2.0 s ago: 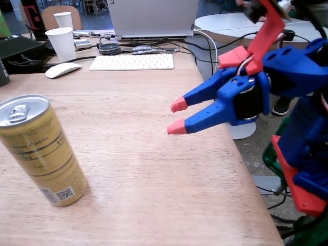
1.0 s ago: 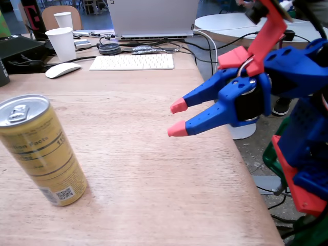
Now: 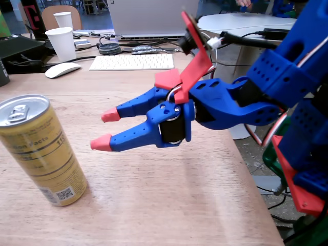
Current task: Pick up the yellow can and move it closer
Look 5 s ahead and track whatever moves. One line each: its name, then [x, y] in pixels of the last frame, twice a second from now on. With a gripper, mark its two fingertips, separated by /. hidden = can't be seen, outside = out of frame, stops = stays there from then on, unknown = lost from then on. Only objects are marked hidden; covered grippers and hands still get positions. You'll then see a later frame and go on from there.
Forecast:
yellow can: [42, 150] [42, 150] [41, 153] [36, 157] [26, 157] [53, 151] [98, 101] [168, 90] [189, 108] [190, 110] [185, 109]
gripper: [96, 139]/[99, 133] [91, 136]/[107, 113] [35, 138]/[63, 114] outside/[26, 134] outside [11, 156]/[27, 139] [71, 101]/[81, 92] [141, 84]/[145, 78] [168, 94]/[172, 89] [170, 116]/[174, 111] [165, 113]/[167, 104]

